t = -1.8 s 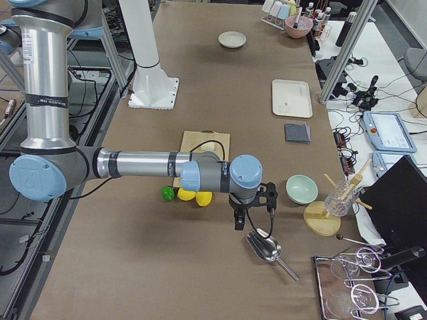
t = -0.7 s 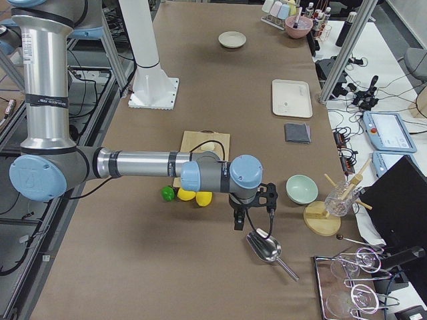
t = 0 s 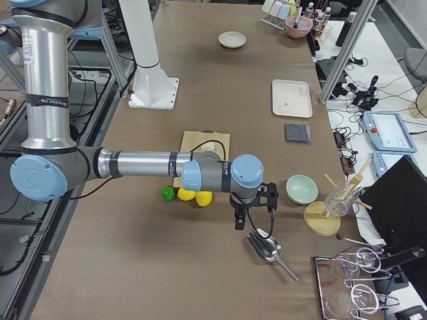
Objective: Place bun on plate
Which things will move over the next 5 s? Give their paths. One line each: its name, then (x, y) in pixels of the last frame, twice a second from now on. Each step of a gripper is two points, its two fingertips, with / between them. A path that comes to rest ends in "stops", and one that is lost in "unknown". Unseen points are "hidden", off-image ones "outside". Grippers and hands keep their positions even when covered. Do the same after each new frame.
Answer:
robot's left gripper: outside outside outside outside outside outside outside/(247, 1) outside/(248, 6) (245, 11)/(244, 16) (242, 20)/(241, 24) (237, 28)/(236, 32)
robot's right gripper: (240, 200)/(239, 224) (240, 199)/(239, 223) (240, 200)/(239, 224) (239, 200)/(238, 224) (239, 199)/(238, 223) (239, 199)/(238, 223) (241, 194)/(241, 218) (242, 167)/(243, 188) (242, 147)/(241, 166) (236, 135)/(234, 153) (230, 137)/(228, 153)

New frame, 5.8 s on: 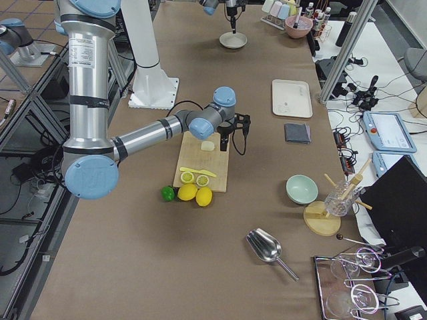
cream round plate: (233, 40) (240, 42) (248, 44) (255, 46) (254, 57) (250, 69) (235, 80) (231, 85) (230, 88) stops
small pale bun: (207, 146) (207, 146) (207, 146) (207, 146) (207, 146) (207, 146) (207, 146) (208, 145) (209, 144) (214, 126) (220, 106)
robot's left gripper: (233, 34)/(233, 34) (234, 32)/(234, 32) (246, 28)/(246, 28) (252, 40)/(252, 40) (254, 49)/(254, 50) (246, 62)/(246, 62) (230, 73)/(230, 73) (227, 74)/(227, 75) (226, 68)/(228, 73) (235, 58)/(236, 63) (244, 38)/(242, 45)
robot's right gripper: (226, 134)/(224, 150) (226, 131)/(225, 147) (225, 129)/(224, 145) (220, 130)/(218, 144) (212, 134)/(211, 148) (207, 138)/(206, 152) (207, 138)/(206, 152) (207, 141)/(206, 151) (207, 144)/(207, 145) (216, 127)/(216, 129) (221, 101)/(221, 102)

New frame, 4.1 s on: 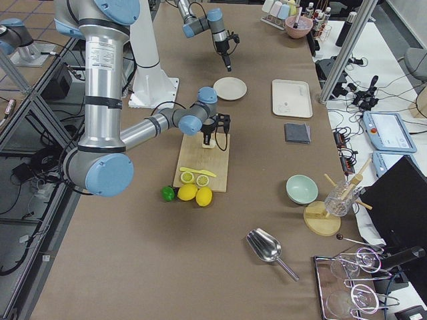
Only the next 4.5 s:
small pale bun: (209, 143) (215, 123) (221, 104) (226, 89) stops
robot's left gripper: (227, 67)/(229, 72) (236, 56)/(237, 61) (244, 36)/(242, 43) (246, 30)/(244, 37) (242, 27)/(241, 34) (241, 25)/(241, 32) (241, 21)/(239, 28) (240, 9)/(238, 16) outside/(238, 1) outside
robot's right gripper: (208, 143)/(207, 144) (217, 123)/(217, 125) (221, 99)/(221, 100) (226, 87)/(226, 88) (228, 85)/(228, 86) (229, 81)/(229, 88) (233, 78)/(232, 88) (243, 90)/(243, 101) (254, 134)/(259, 150) (242, 180)/(246, 201)

